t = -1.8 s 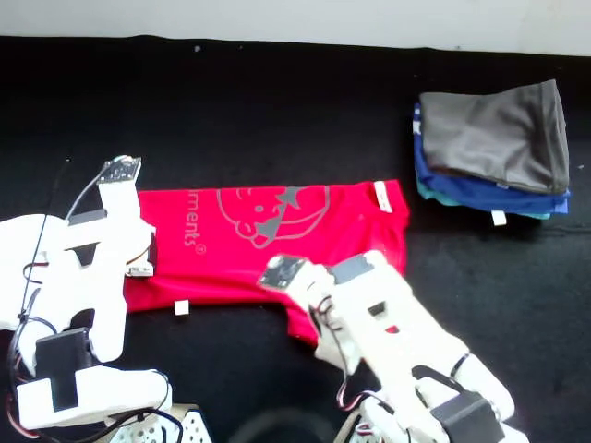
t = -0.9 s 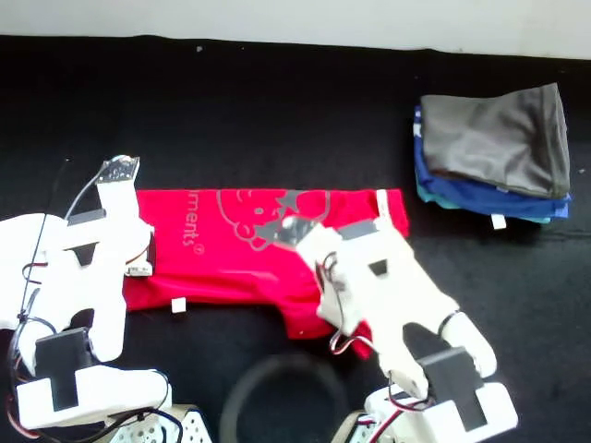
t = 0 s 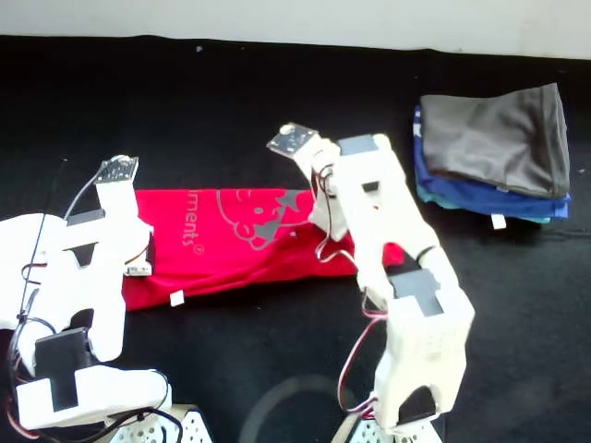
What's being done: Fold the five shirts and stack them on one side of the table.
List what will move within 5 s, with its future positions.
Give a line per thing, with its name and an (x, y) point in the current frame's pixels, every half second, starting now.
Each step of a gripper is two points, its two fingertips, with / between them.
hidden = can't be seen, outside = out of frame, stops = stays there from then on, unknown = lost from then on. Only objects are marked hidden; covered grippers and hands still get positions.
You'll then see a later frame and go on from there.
red printed shirt: (249, 241) (248, 240) (248, 240) (248, 240) (247, 241) (241, 242) (226, 245) (212, 249) (241, 242) (281, 233) (282, 233)
left gripper: (131, 260)/(131, 247) (131, 260)/(131, 247) (131, 260)/(131, 247) (126, 258)/(127, 247) (121, 255)/(123, 247) (115, 248)/(117, 240) (108, 232)/(111, 226) (101, 217)/(104, 211) (197, 210)/(200, 204) (319, 204)/(322, 198) (328, 205)/(331, 199)
right gripper: (326, 221)/(332, 217) (331, 180)/(339, 175) (301, 209)/(323, 198) (335, 234)/(359, 223) (369, 258)/(394, 247) (398, 281)/(421, 273) (417, 304)/(433, 299) (437, 327)/(446, 325) (441, 332)/(450, 331) stops

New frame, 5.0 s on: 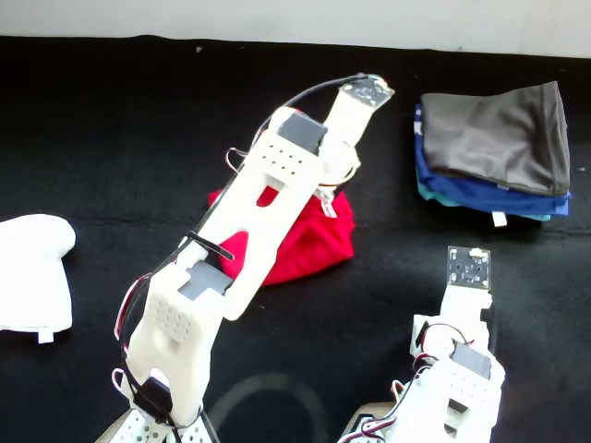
left gripper: (328, 205)/(331, 199) (325, 209)/(344, 197) (278, 194)/(285, 187) (291, 210)/(296, 205) (310, 227)/(314, 222) (326, 243)/(331, 237) (321, 234)/(326, 228) (269, 207)/(274, 201) (211, 200)/(216, 194) (169, 182)/(172, 175) (136, 223)/(137, 215)
right gripper: (442, 332)/(451, 332) (442, 332)/(451, 332) (442, 332)/(451, 332) (442, 332)/(451, 332) (442, 332)/(451, 332) (442, 332)/(451, 332) (442, 332)/(451, 332) (442, 332)/(451, 332) (442, 332)/(451, 332) (442, 319)/(454, 318) (396, 260)/(422, 256)

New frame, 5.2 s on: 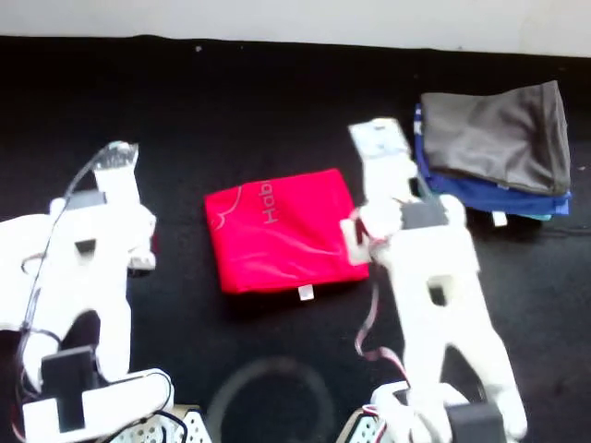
red printed shirt: (287, 234) (287, 234) (309, 202) (331, 171) (401, 139) (469, 115) (489, 114) (493, 125) (497, 134) stops
left gripper: (134, 257)/(135, 248) (140, 276)/(140, 267) (140, 276)/(140, 267) (140, 276)/(140, 267) (140, 276)/(140, 267) (140, 276)/(140, 267) (140, 276)/(140, 267) (140, 276)/(140, 267) (140, 276)/(140, 267) (140, 276)/(140, 267) (132, 278)/(132, 268)
right gripper: (365, 238)/(396, 232) (313, 209)/(356, 203) (334, 178)/(362, 174) (355, 148)/(369, 145) (411, 120)/(419, 118) (479, 106)/(487, 105) (508, 112)/(517, 111) (518, 125)/(527, 124) (529, 130)/(542, 128) (516, 114)/(547, 111) (504, 109)/(536, 108)

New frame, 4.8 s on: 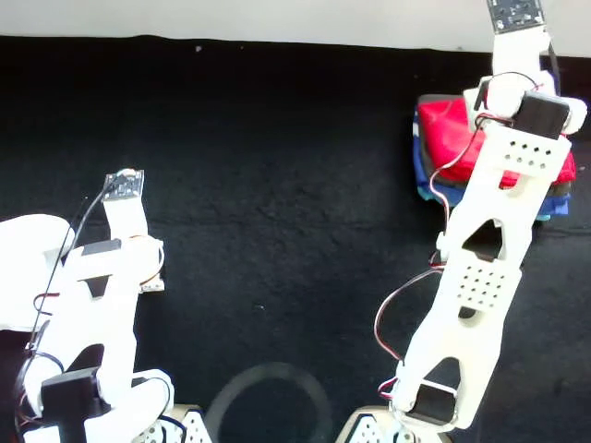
white shirt: (30, 274) (30, 274) (29, 273) (28, 272) (47, 253) (133, 199) (188, 174) (140, 205) (115, 233) (81, 235) (69, 239)
left gripper: (140, 276)/(140, 267) (120, 281)/(120, 269) (82, 282)/(82, 272) (45, 283)/(43, 274) (49, 250)/(48, 241) (153, 156)/(157, 147) (153, 142)/(166, 128) (55, 196)/(62, 184) (7, 251)/(8, 242) outside outside
right gripper: (488, 114)/(522, 112) (529, 102)/(558, 102) (499, 130)/(533, 126) (468, 159)/(509, 150) (449, 179)/(492, 167) (449, 196)/(488, 188) (449, 237)/(479, 233) (340, 251)/(369, 236) (225, 239)/(254, 217) (156, 256)/(177, 231) (127, 259)/(135, 251)

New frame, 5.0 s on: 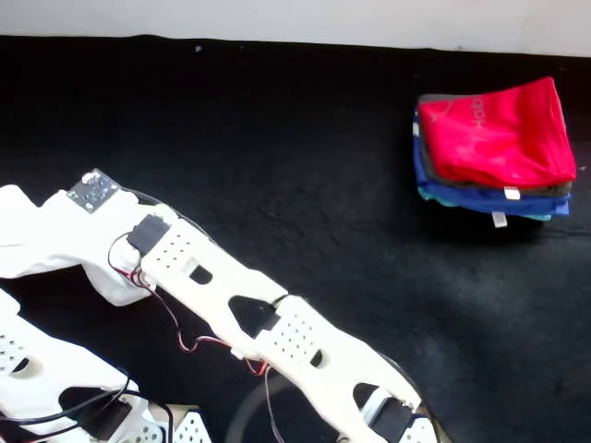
white shirt: (69, 239) (142, 202) (215, 164) (268, 150) (265, 189) (256, 220) (256, 237) (263, 246) (265, 247) (264, 247) (267, 244)
left gripper: outside outside (72, 160)/(76, 150) (95, 171)/(102, 163) (120, 226)/(129, 222) (110, 244)/(120, 245) (110, 257)/(124, 262) (125, 269)/(142, 277) (127, 271)/(145, 278) (127, 270)/(145, 278) (118, 249)/(132, 254)
right gripper: (127, 259)/(135, 251) (218, 195)/(227, 188) (310, 130)/(319, 126) (372, 94)/(381, 91) (348, 138)/(357, 134) (346, 217)/(355, 213) (350, 262)/(363, 255) (352, 273)/(371, 261) (336, 276)/(358, 261) (333, 263)/(343, 255) (378, 236)/(386, 232)

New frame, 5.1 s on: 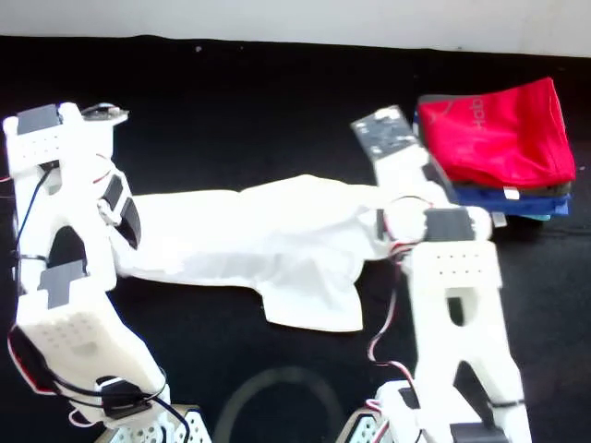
white shirt: (268, 243) (284, 245) (281, 246) (274, 245) (266, 245) (267, 254) (267, 260) (261, 262) (248, 261) (222, 254) (209, 267)
left gripper: (115, 244)/(128, 248) (164, 263)/(185, 279) (153, 273)/(170, 283) (140, 257)/(149, 261) (130, 244)/(139, 249) (151, 279)/(163, 288) (167, 309)/(182, 322) (158, 300)/(171, 312) (128, 259)/(136, 263) (59, 229)/(67, 230) (35, 279)/(47, 282)
right gripper: (389, 231)/(397, 227) (410, 234)/(418, 231) (410, 234)/(418, 231) (411, 230)/(419, 227) (412, 224)/(420, 220) (412, 223)/(421, 219) (413, 222)/(421, 219) (413, 222)/(421, 218) (402, 211)/(410, 207) (344, 191)/(352, 186) (242, 203)/(250, 196)

